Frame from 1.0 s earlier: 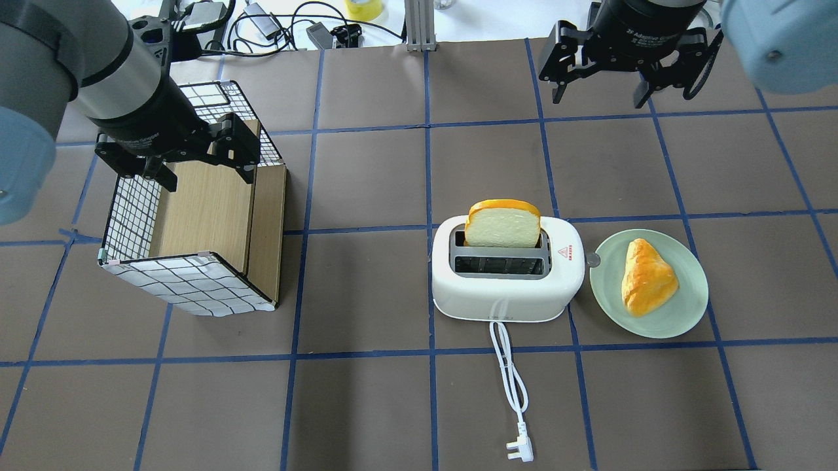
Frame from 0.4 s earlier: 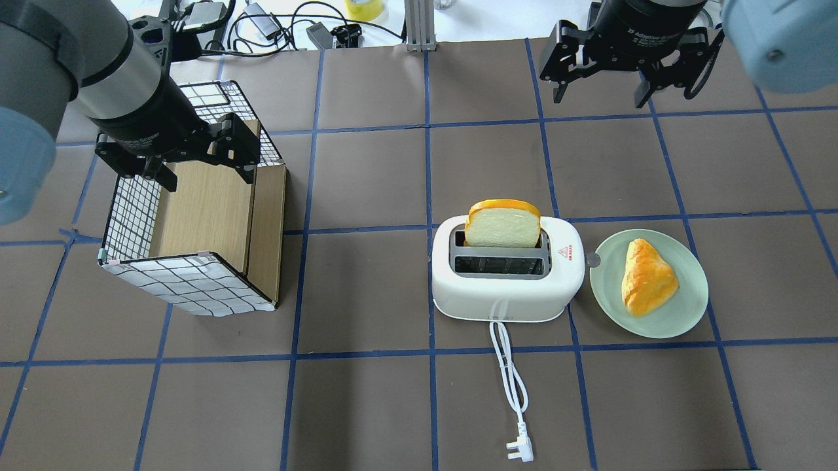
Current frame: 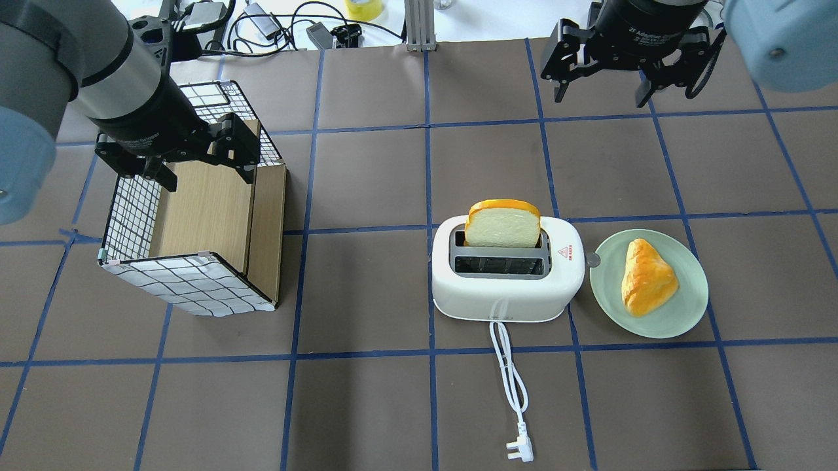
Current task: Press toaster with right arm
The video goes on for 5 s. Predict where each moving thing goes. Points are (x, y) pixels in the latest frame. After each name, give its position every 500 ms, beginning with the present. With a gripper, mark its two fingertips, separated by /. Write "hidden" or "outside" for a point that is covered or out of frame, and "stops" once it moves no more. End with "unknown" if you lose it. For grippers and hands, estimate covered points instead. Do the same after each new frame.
robot's right gripper: (561, 95)/(637, 100) (568, 90)/(635, 94) (592, 117)/(602, 118) (622, 157)/(623, 157) (631, 197)/(631, 197) (620, 240)/(620, 240) (601, 249)/(601, 249) (594, 254)/(594, 255) (592, 260)/(592, 260) stops

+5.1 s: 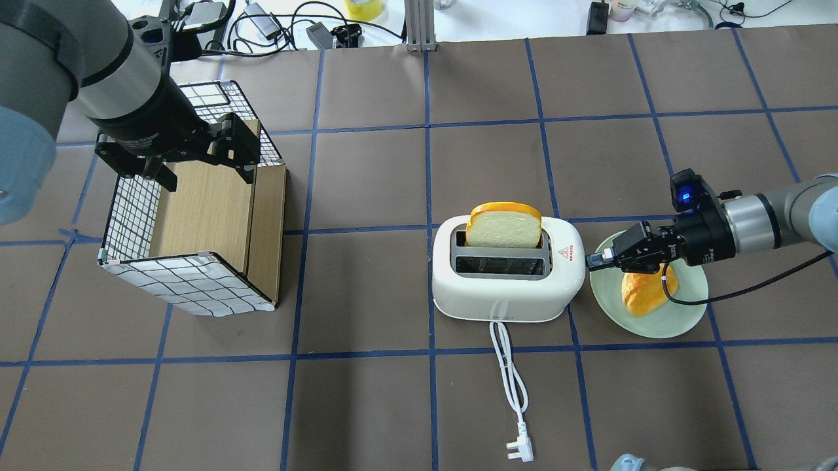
robot's right gripper: (591, 262)/(591, 263) (590, 265)/(590, 265) (590, 270)/(590, 270) (593, 277)/(593, 277) (592, 285)/(593, 285) (607, 265)/(607, 265) (658, 208)/(658, 209) (679, 163)/(680, 164) (610, 162)/(648, 168) (576, 134)/(652, 142) (577, 131)/(652, 140)

